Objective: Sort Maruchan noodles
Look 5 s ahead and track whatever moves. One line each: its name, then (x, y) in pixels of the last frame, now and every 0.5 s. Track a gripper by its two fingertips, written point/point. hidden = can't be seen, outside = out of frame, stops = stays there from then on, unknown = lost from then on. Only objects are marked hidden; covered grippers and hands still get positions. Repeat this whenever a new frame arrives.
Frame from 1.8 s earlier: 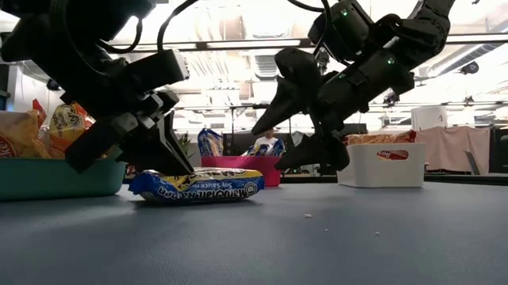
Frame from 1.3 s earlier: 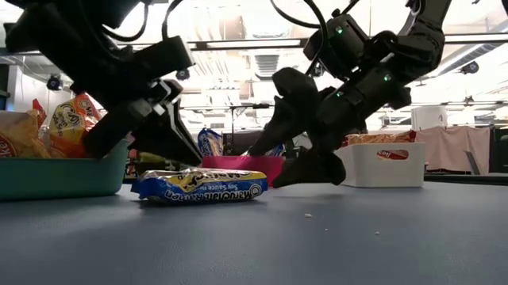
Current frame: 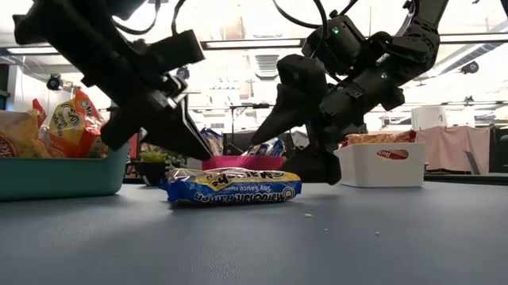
blue soy sauce ramen packet: (233, 186) (233, 188) (234, 187) (233, 185) (231, 183) (230, 180) (229, 174) (229, 169) (227, 155) (237, 98) (259, 113)
robot's left gripper: (210, 154)/(210, 156) (186, 173)/(185, 175) (184, 185)/(183, 187) (176, 193)/(176, 195) (179, 192)/(179, 194) (182, 189)/(182, 191) (185, 186)/(185, 188) (188, 173)/(188, 175) (188, 124)/(188, 125) (172, 54)/(172, 54) (167, 52)/(167, 54)
robot's right gripper: (253, 144)/(268, 179) (260, 146)/(276, 183) (263, 151)/(280, 188) (254, 156)/(270, 195) (242, 146)/(255, 186) (238, 147)/(252, 186) (242, 158)/(248, 176) (242, 158)/(245, 168) (239, 134)/(241, 142) (244, 84)/(246, 90) (262, 98)/(265, 101)

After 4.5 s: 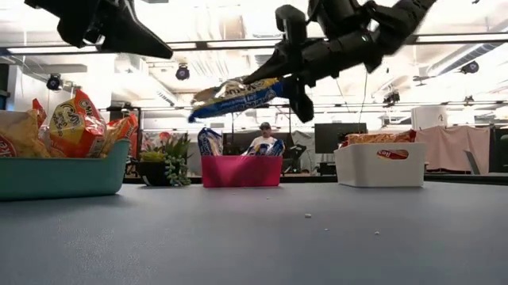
blue soy sauce ramen packet: (237, 98) (259, 113) (244, 138) (237, 141) (235, 150) (232, 155) stops
robot's left gripper: (172, 54)/(172, 54) (167, 52)/(167, 54) (166, 55)/(166, 56) (166, 55)/(166, 56) (166, 55)/(166, 56) (166, 55)/(166, 56) (168, 51)/(168, 52) (169, 49)/(169, 50) (130, 12)/(128, 11) (123, 29)/(122, 27) (112, 45)/(111, 43)
robot's right gripper: (244, 84)/(246, 90) (262, 98)/(265, 101) (243, 125)/(247, 128) (237, 117)/(246, 122) (235, 125)/(237, 126) (235, 139)/(237, 140) (235, 129)/(240, 130) (255, 123)/(256, 123) (243, 54)/(243, 54) (322, 51)/(322, 51) (372, 55)/(372, 55)

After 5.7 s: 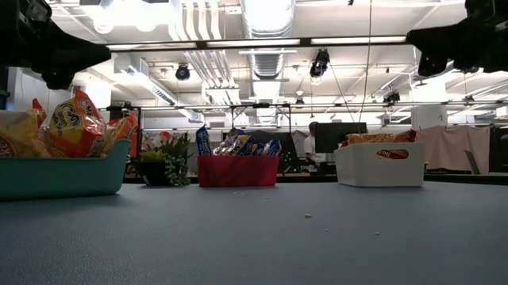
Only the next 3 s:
robot's right gripper: (404, 47)/(404, 47) (403, 54)/(403, 54) (403, 58)/(403, 58) stops

